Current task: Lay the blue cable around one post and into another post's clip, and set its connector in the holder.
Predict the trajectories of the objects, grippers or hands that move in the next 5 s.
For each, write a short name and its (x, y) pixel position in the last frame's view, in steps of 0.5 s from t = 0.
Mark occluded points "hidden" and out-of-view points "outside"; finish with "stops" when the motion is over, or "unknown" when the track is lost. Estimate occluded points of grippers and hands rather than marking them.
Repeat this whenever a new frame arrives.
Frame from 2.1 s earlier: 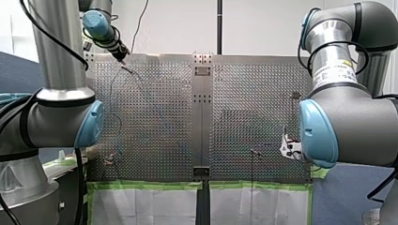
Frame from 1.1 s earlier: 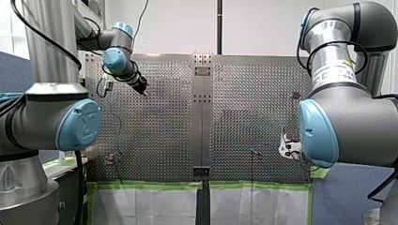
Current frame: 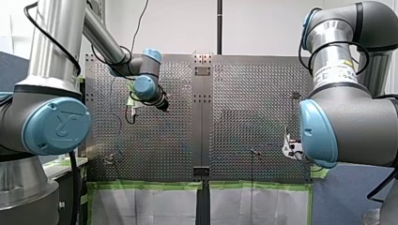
robot's left gripper: (166, 105) (190, 102) (215, 99) (239, 97) (256, 115) (258, 141) (254, 150) (243, 160) (238, 183) (240, 184) (243, 169)
robot's right gripper: (293, 146) (297, 146) (302, 149) (303, 150) stops

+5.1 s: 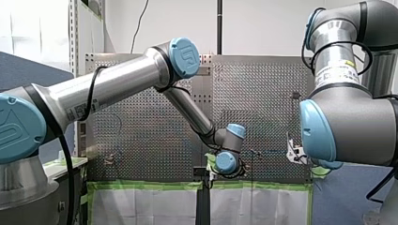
robot's left gripper: (243, 169) (245, 163) (243, 158) (236, 160) (234, 154) (233, 156) (234, 157) (233, 160) (232, 160) (228, 159) (228, 158)
robot's right gripper: (300, 152) (300, 152) (300, 152) (299, 152) (301, 152) (305, 152) (309, 151) (309, 152) (310, 154) (310, 154) (310, 158)

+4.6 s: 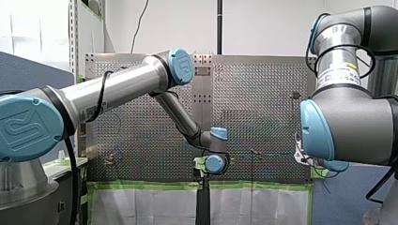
blue cable: (171, 127) (172, 127) (172, 127) (173, 126) (173, 126) (174, 126) (175, 125) (176, 125) stops
robot's left gripper: (227, 159) (228, 158) (225, 157) (223, 156) (223, 156) (222, 154) (222, 152) (220, 152) (223, 157) (229, 153) (226, 159)

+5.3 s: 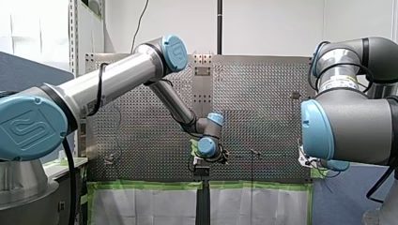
robot's left gripper: (226, 159) (231, 154) (236, 155) (236, 152) (236, 152) (235, 152) (235, 152) (232, 145) (210, 131) (187, 128) (184, 123)

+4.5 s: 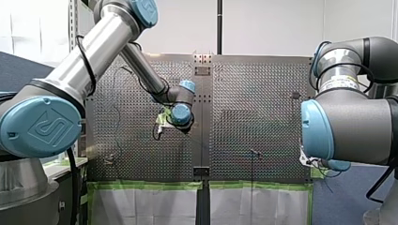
robot's left gripper: (187, 128) (184, 123) (183, 114) (174, 114) (164, 93) (141, 84) (122, 75) (113, 64) (108, 64) (120, 69) (121, 75)

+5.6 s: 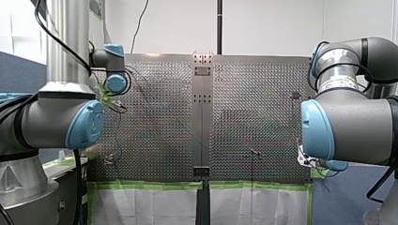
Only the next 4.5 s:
blue cable: (181, 122) (181, 122) (183, 121) (187, 119) (188, 119) (184, 122) (183, 124) (185, 123) (191, 116) (194, 112)
robot's left gripper: (119, 78) (111, 79) (113, 78) (111, 81) (113, 82) (114, 81) (113, 81) stops
robot's right gripper: (310, 157) (310, 156) (311, 156) (316, 156) (317, 152) (309, 144) (294, 133) (293, 123) (311, 115) (310, 90)

